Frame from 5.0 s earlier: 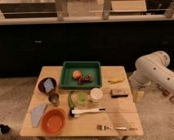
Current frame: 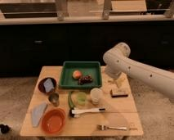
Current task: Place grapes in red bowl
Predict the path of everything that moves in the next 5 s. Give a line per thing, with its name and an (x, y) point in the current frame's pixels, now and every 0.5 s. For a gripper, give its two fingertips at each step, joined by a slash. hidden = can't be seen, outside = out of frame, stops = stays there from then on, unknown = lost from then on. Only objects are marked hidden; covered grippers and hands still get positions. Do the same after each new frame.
robot's right gripper: (118, 88)/(104, 75) (117, 86)/(102, 74) (115, 84)/(99, 73) (113, 82)/(97, 72) (111, 81)/(95, 72) (110, 80)/(94, 72) (107, 79)/(91, 71) (106, 78)/(89, 71) (105, 78)/(89, 72) (105, 78)/(88, 72) (104, 78)/(88, 73)

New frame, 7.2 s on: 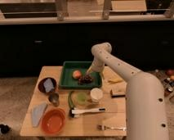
robot's right gripper: (103, 81)/(88, 76) (104, 81)/(88, 76) (101, 80)/(86, 76) (96, 79)/(80, 76) (94, 81)/(78, 78) (94, 82)/(78, 79) (96, 83)/(81, 81) (93, 84)/(86, 82) (90, 82)/(89, 82) (93, 80)/(86, 78) (94, 83)/(80, 77)

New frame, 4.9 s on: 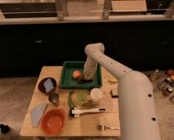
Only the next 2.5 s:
robot's right gripper: (94, 83)/(81, 77) (94, 83)/(80, 76) (94, 84)/(81, 76) (95, 86)/(83, 77) (91, 84)/(86, 81) (90, 81)/(89, 81)

